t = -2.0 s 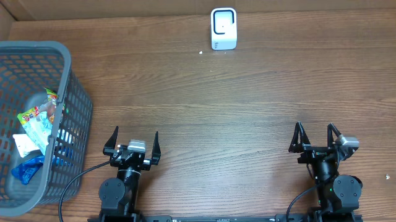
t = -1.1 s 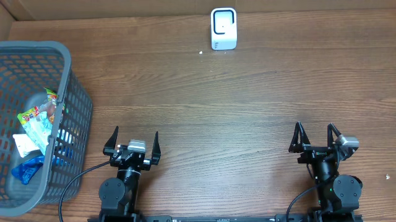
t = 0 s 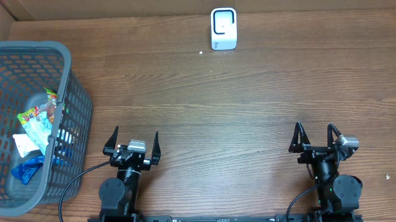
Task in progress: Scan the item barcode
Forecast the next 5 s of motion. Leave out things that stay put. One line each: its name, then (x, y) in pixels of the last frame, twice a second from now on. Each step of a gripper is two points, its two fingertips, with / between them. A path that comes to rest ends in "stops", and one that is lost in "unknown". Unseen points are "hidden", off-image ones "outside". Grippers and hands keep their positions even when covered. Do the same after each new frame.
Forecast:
robot's left gripper: (120, 128)/(153, 133) (120, 128)/(153, 133) (120, 128)/(153, 133) (129, 127)/(162, 136) (126, 114)/(162, 128) (121, 74)/(159, 93) (113, 46)/(153, 64) (8, 112)/(44, 81) outside/(17, 107) (7, 137)/(33, 112) (32, 136)/(51, 120)
robot's right gripper: (297, 124)/(328, 125) (297, 124)/(328, 125) (297, 124)/(328, 125) (295, 125)/(325, 125) (307, 127)/(343, 125) (306, 113)/(345, 108) (283, 93)/(314, 92) (275, 94)/(303, 94) (275, 94)/(303, 93) (275, 95)/(303, 94) (275, 92)/(303, 90)

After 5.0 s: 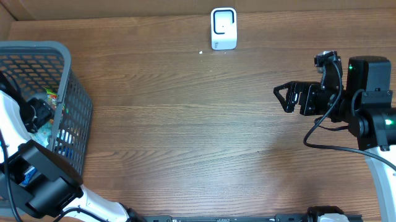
teal wipes packet: (39, 131) (39, 133) (17, 108) (41, 133) hidden (42, 134) (42, 134) (42, 134) (39, 123) (31, 105) (24, 87)
robot's left gripper: (32, 136)/(51, 120) (43, 136)/(43, 135) (12, 104)/(12, 104) (64, 43)/(64, 43) (83, 45)/(106, 38) outside/(8, 61) outside/(14, 112) (30, 150)/(51, 125) (40, 146)/(59, 125) (51, 135)/(52, 134) (11, 94)/(12, 94)

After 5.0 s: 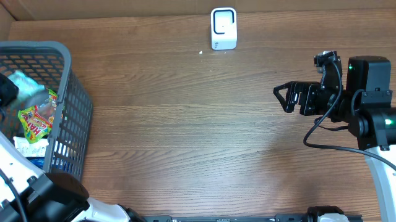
teal wipes packet: (24, 87) (93, 52) (188, 91) (212, 116) (214, 123) stops
robot's left gripper: (11, 94)/(12, 94) (93, 55)/(94, 55) (188, 92)/(188, 92) (202, 111)/(215, 112) (170, 62)/(187, 61) (49, 59)/(83, 46) outside/(4, 86) (2, 121)/(28, 94) (24, 128)/(47, 106) (34, 129)/(58, 110) (53, 121)/(53, 120)

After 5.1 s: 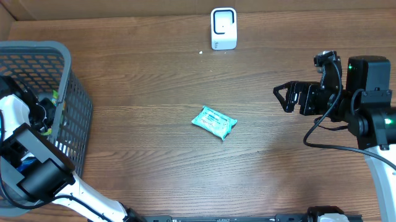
colourful green candy bag: (43, 114) (26, 89) (45, 36) (174, 82) (177, 100) (179, 115) stops
white tube with gold cap: (43, 148) (43, 148) (43, 148) (43, 148) (43, 148) (43, 148) (43, 148) (43, 148) (43, 148) (44, 147) (40, 136)
robot's left gripper: (55, 123)/(55, 123) (27, 95)/(27, 95) (49, 50)/(49, 50) (171, 87)/(171, 87) (171, 110)/(188, 109) (118, 59)/(142, 55) outside/(14, 108) (25, 150)/(37, 124) (49, 151)/(63, 127) (61, 155)/(69, 141) (65, 145)/(65, 144)

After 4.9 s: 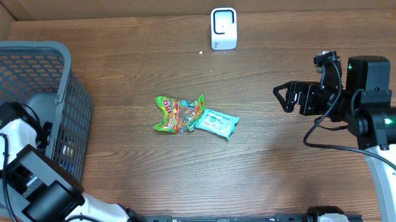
white tube with gold cap: (45, 144) (25, 99) (79, 63) (200, 80) (223, 93) (247, 106) (252, 109) stops
robot's left gripper: (64, 147)/(64, 146) (38, 108)/(38, 107) (105, 66)/(107, 66) (200, 98)/(201, 98) (234, 113)/(235, 113) (236, 116)/(256, 113) (198, 72)/(219, 68) (84, 52)/(112, 40) (10, 126)/(31, 102) (40, 156)/(55, 133) (53, 182)/(64, 158)

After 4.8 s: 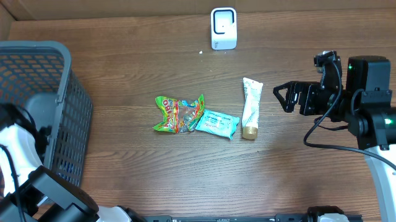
blue snack wrapper: (39, 170) (36, 151) (33, 132) (73, 79) (137, 69) (188, 104) (213, 100) (227, 98) (233, 103) stops
robot's left gripper: (50, 169)/(64, 145) (58, 176)/(63, 166) (48, 144)/(49, 143) (29, 65)/(30, 64) (159, 79)/(160, 79) (188, 114)/(189, 115) (210, 102)/(211, 103) (227, 103)/(238, 104) (203, 94)/(224, 97) (153, 74)/(181, 74) (141, 68)/(172, 66)
robot's right gripper: (274, 92)/(303, 90) (274, 92)/(303, 90) (274, 92)/(303, 90) (274, 92)/(303, 90) (274, 92)/(303, 90) (274, 92)/(303, 90) (274, 92)/(303, 90) (274, 92)/(303, 90) (274, 92)/(303, 90) (275, 88)/(303, 86) (271, 89)/(286, 92)

